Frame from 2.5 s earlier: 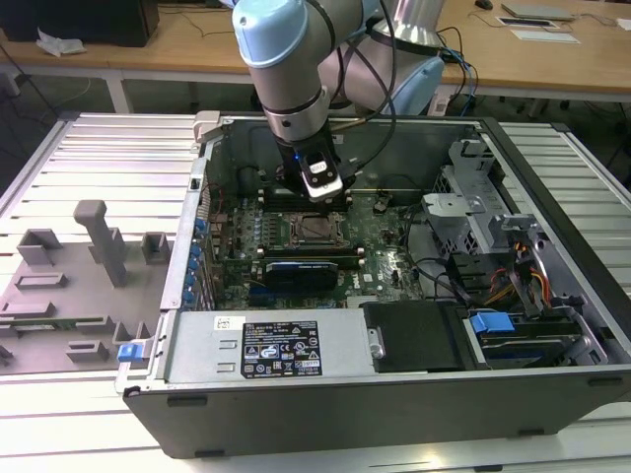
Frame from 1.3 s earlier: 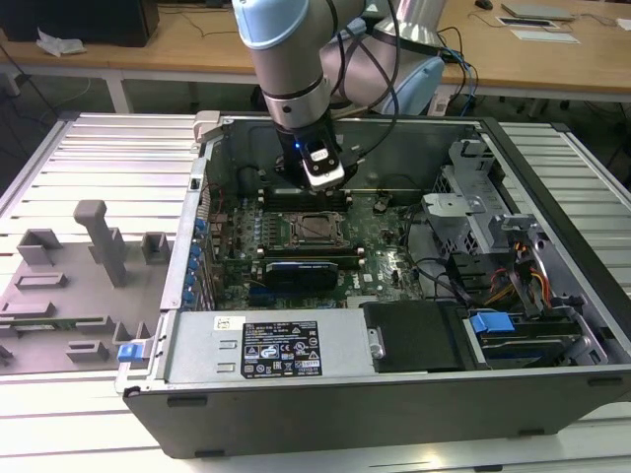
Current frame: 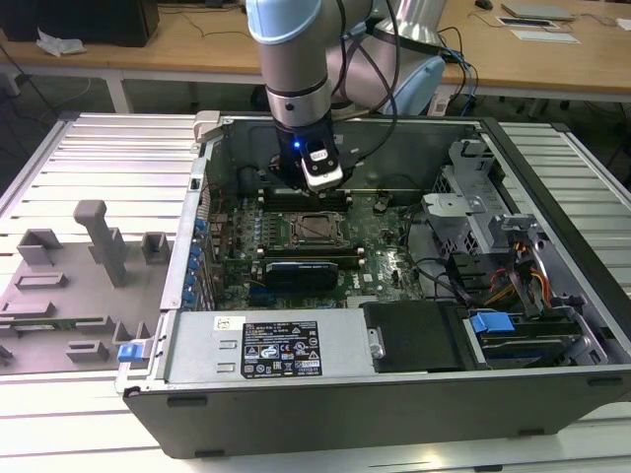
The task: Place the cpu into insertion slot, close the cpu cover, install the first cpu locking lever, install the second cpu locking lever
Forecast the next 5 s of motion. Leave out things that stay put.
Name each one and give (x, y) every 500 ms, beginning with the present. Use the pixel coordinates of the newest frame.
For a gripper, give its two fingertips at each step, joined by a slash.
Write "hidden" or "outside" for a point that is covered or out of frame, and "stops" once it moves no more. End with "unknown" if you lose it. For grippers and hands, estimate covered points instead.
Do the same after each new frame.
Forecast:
gripper: (317, 206)/(317, 206) (317, 207)/(317, 207) (315, 212)/(315, 212) (314, 214)/(314, 214) (318, 216)/(318, 216) (318, 222)/(318, 222) (318, 222)/(317, 222) (317, 224)/(317, 224) (317, 224)/(317, 224) (318, 216)/(318, 216) (319, 209)/(318, 209)

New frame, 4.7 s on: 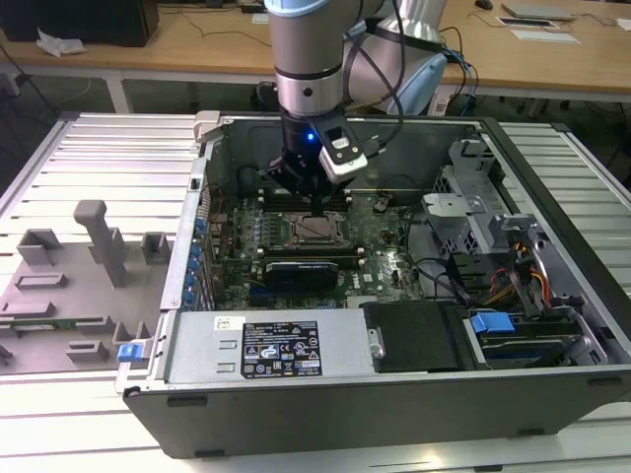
gripper: (318, 213)/(318, 213) (319, 208)/(318, 208) (319, 208)/(318, 208) (319, 208)/(318, 208) (319, 209)/(318, 209) (318, 213)/(317, 213) (316, 219)/(316, 219) (316, 222)/(316, 222) (314, 224)/(314, 224) (313, 229)/(313, 229) (313, 229)/(312, 229)

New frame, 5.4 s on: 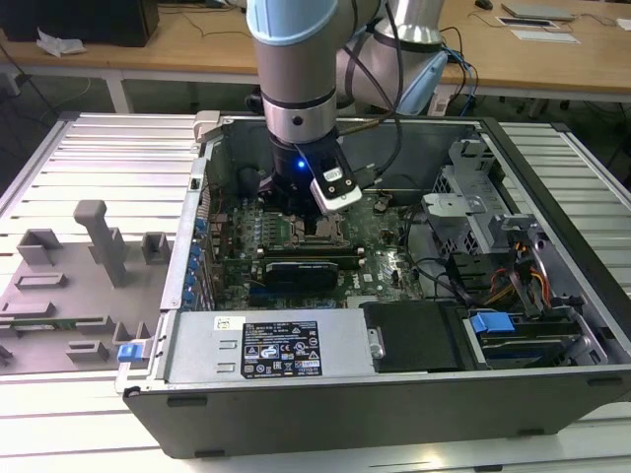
gripper: (311, 231)/(311, 231) (308, 234)/(308, 234) (304, 237)/(304, 237) (301, 240)/(301, 240) (299, 240)/(299, 240) (298, 240)/(297, 240) (296, 243)/(296, 243) (294, 244)/(293, 244) (292, 243)/(292, 243) stops

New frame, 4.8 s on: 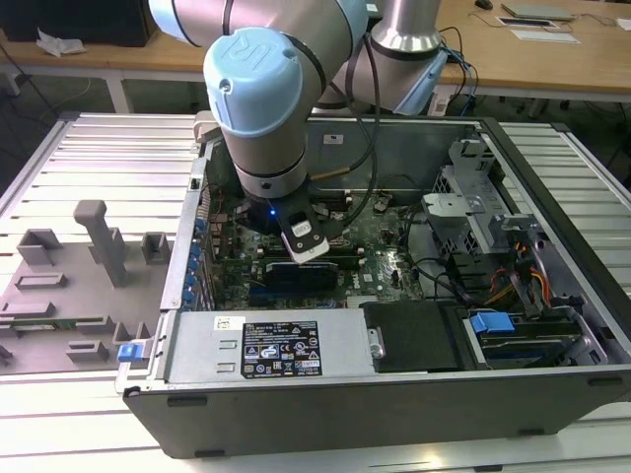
gripper: (290, 241)/(290, 241) (288, 241)/(288, 241) (288, 242)/(288, 242) (288, 238)/(288, 238) (288, 224)/(288, 224) (292, 225)/(291, 225) (300, 228)/(299, 228) (309, 229)/(308, 229) (315, 224)/(314, 224) (319, 220)/(318, 220) (319, 218)/(318, 218)

